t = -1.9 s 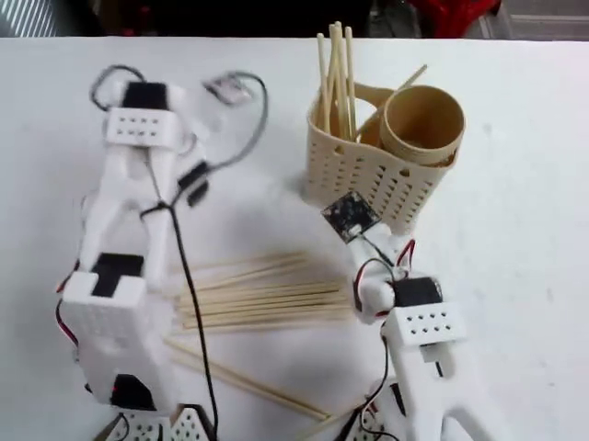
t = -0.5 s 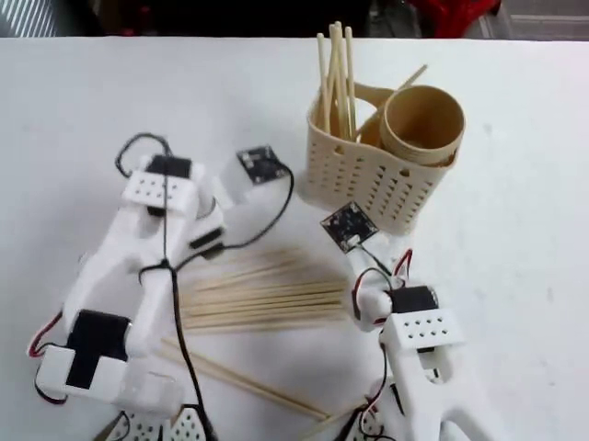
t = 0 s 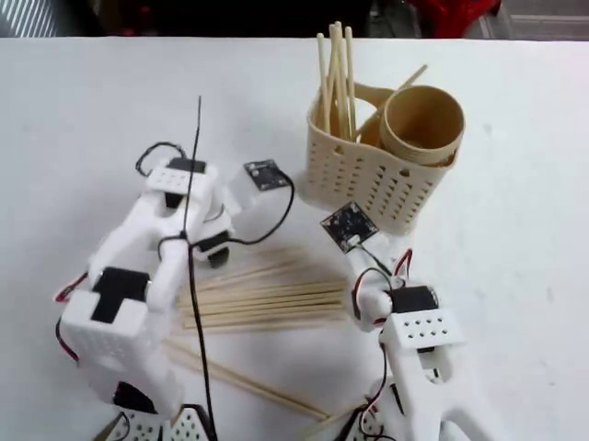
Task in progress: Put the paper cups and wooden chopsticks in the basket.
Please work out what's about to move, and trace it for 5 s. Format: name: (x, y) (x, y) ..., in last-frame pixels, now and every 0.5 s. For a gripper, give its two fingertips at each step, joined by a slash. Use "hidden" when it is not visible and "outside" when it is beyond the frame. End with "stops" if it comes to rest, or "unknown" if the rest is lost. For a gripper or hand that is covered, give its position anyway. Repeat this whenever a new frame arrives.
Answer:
wooden chopstick: (226, 260) (204, 232) (176, 142) (278, 81) (342, 64) (338, 62) (364, 142) (370, 150) stops
left gripper: (219, 266)/(215, 254) (190, 237)/(188, 230) (170, 151)/(165, 144) (279, 86)/(272, 80) (349, 63)/(340, 57) (350, 57)/(339, 51) (363, 61)/(324, 44) (186, 97)/(155, 86) (128, 209)/(112, 200) stops
right gripper: (363, 299)/(371, 289) (363, 299)/(371, 289) (363, 299)/(371, 289) (363, 299)/(371, 289) (363, 299)/(371, 290) (363, 300)/(371, 290) (363, 300)/(371, 290) (356, 297)/(364, 287) (311, 287)/(322, 270) (245, 280)/(256, 256) (249, 276)/(256, 259)

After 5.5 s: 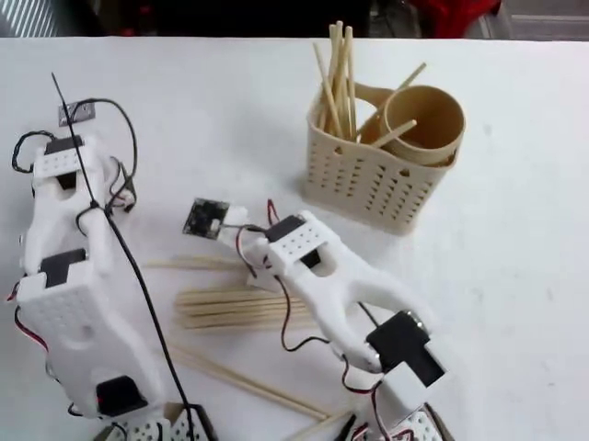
wooden chopstick: (225, 266) (239, 235) (294, 133) (340, 56) (348, 58) (349, 64) (352, 69) (367, 78) (387, 87) stops
wooden chopstick: (250, 264) (260, 239) (304, 141) (342, 69) (347, 73) (344, 88) (341, 112) (333, 119) stops
right gripper: (252, 273)/(256, 262) (269, 250)/(273, 241) (306, 144)/(314, 137) (334, 58)/(345, 56) (341, 59)/(353, 59) (341, 72)/(359, 70) (342, 93)/(377, 85) (337, 104)/(375, 95) (341, 90)/(374, 74) (366, 16)/(389, 2) (377, 7)/(403, 0)

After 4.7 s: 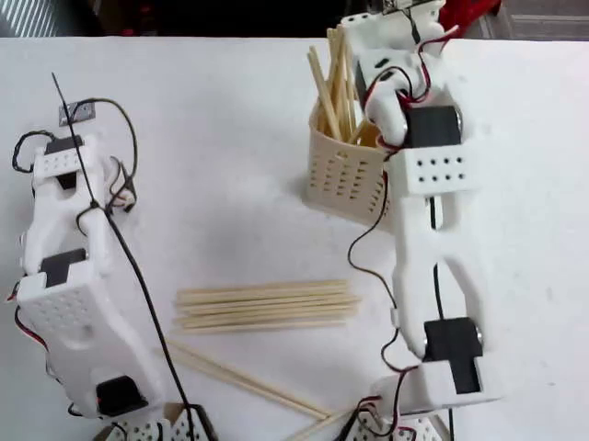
wooden chopstick: (387, 87) (388, 87) (388, 87) (388, 87) (388, 88) (387, 90) (387, 92) (355, 94) (358, 139) (361, 145) (361, 145)
left gripper: (125, 209)/(110, 200) (125, 209)/(110, 200) (125, 209)/(110, 200) (125, 209)/(110, 200) (125, 209)/(110, 200) (125, 209)/(110, 200) (125, 209)/(110, 200) (125, 209)/(110, 200) (125, 209)/(110, 200) (131, 216)/(117, 206) (162, 251)/(152, 236)
right gripper: (361, 5)/(387, 0) (388, 9)/(414, 0) (375, 12)/(397, 3) (368, 19)/(388, 9) (375, 29)/(394, 21) (386, 38)/(403, 32) (398, 48)/(410, 43) (359, 61)/(377, 55) (349, 94)/(379, 84) (334, 152)/(360, 134) (357, 223)/(377, 208)

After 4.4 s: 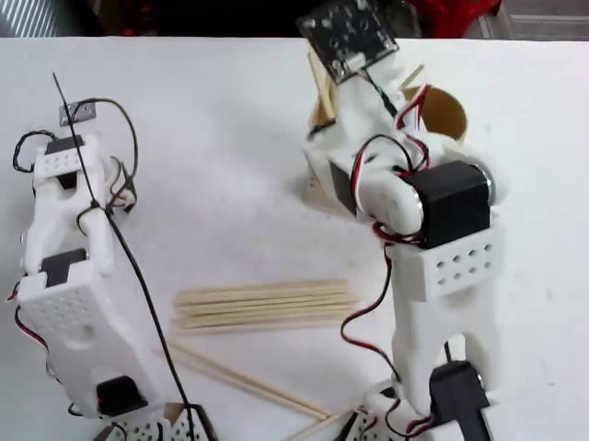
wooden chopstick: (261, 289) (261, 289) (261, 289) (261, 289) (261, 289) (261, 284) (258, 274) stops
wooden chopstick: (261, 293) (261, 293) (261, 293) (261, 293) (261, 293) (261, 287) (256, 266) (248, 218) (233, 173) (268, 115) (308, 73)
wooden chopstick: (261, 297) (261, 297) (261, 297) (261, 297) (261, 297) (261, 290) (258, 274) (251, 223) (237, 176) (270, 117) (310, 75)
wooden chopstick: (263, 300) (263, 300) (263, 300) (263, 300) (263, 300) (262, 294) (260, 280) stops
left gripper: (125, 209)/(110, 200) (156, 244)/(145, 230) (187, 279)/(179, 259) (217, 295)/(210, 273) (228, 300)/(221, 279) (232, 298)/(227, 281) (230, 281)/(227, 270) (218, 236)/(215, 227) (204, 193)/(199, 186) (257, 127)/(251, 120) (314, 72)/(306, 65)
right gripper: (329, 138)/(357, 119) (352, 209)/(374, 193) (375, 279)/(391, 266) (394, 308)/(407, 297) (402, 315)/(415, 305) (401, 322)/(414, 312) stops

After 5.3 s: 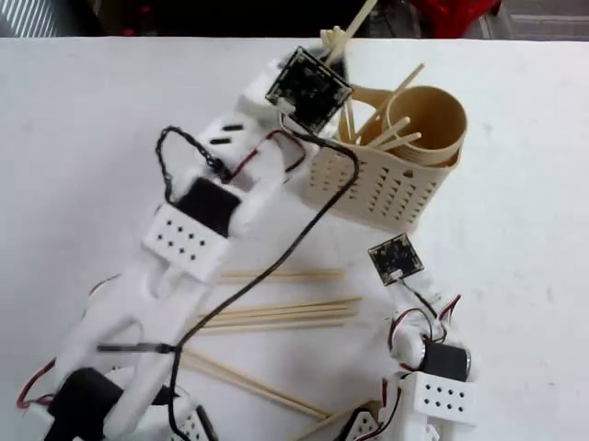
wooden chopstick: (322, 72) (201, 142) (239, 270) (244, 262) (245, 259) (245, 259) (255, 206) (294, 101) (332, 43) (344, 69) (341, 106)
wooden chopstick: (324, 74) (202, 145) (244, 272) (251, 289) stops
left gripper: (335, 61)/(327, 54) (200, 150)/(192, 144) (215, 276)/(213, 267) (203, 285)/(197, 260) (130, 237)/(117, 222) (117, 227)/(102, 216) stops
right gripper: (400, 323)/(413, 313) (399, 322)/(412, 311) (372, 323)/(385, 304) (332, 283)/(340, 258) (275, 264)/(282, 239) (254, 265)/(258, 249) (262, 214)/(267, 204) (290, 96)/(299, 90) (319, 29)/(331, 26) (339, 74)/(351, 70) (357, 62)/(387, 52)

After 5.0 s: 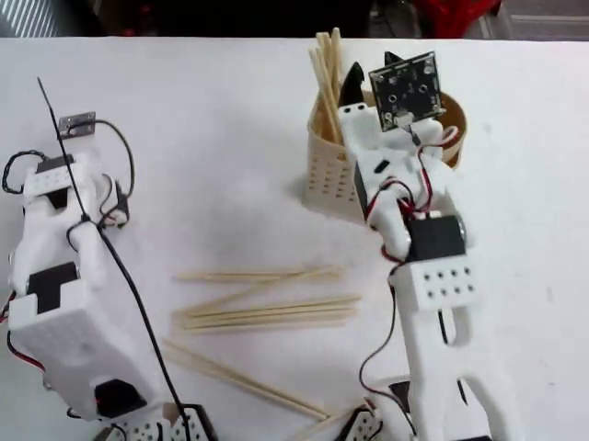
wooden chopstick: (258, 274) (258, 274) (258, 274) (259, 275) (260, 277) (260, 280) (265, 276) (270, 270) (287, 179) (326, 66) (366, 28)
wooden chopstick: (252, 290) (252, 290) (252, 296) (252, 302) stops
right gripper: (357, 62)/(387, 52) (283, 187)/(301, 163) (262, 241)/(274, 216) (254, 277)/(262, 253) (251, 289)/(259, 266) (252, 285)/(260, 263) (253, 279)/(260, 261) (254, 272)/(260, 260) (282, 182)/(289, 174) (313, 46)/(326, 42) (357, 13)/(370, 11)

